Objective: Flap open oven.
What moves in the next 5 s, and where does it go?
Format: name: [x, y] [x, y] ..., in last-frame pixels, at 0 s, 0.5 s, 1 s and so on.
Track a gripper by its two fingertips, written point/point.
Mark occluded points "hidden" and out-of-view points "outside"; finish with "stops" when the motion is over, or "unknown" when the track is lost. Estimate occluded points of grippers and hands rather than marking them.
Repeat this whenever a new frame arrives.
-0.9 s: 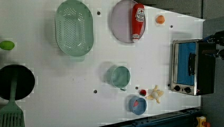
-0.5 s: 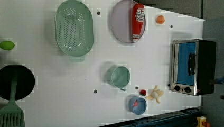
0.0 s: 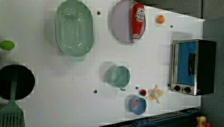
blue oven door with black handle: [186, 64] [186, 64] [186, 64] [186, 64] [186, 64] [186, 64] [185, 64] [182, 64] [177, 63] [172, 63] [167, 63]
robot gripper: outside outside outside [209, 63]/[214, 63] [201, 63]/[206, 64] [194, 64]/[198, 64] [189, 64]/[193, 64] [181, 62]/[185, 63] [171, 61]/[175, 62] [164, 61]/[167, 63] [157, 62]/[160, 63]

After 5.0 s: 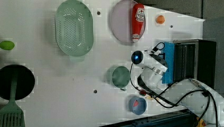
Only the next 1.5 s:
robot gripper: [157, 62]/[160, 63] [148, 59]/[156, 61] [160, 46]/[165, 50] [183, 49]/[188, 47]

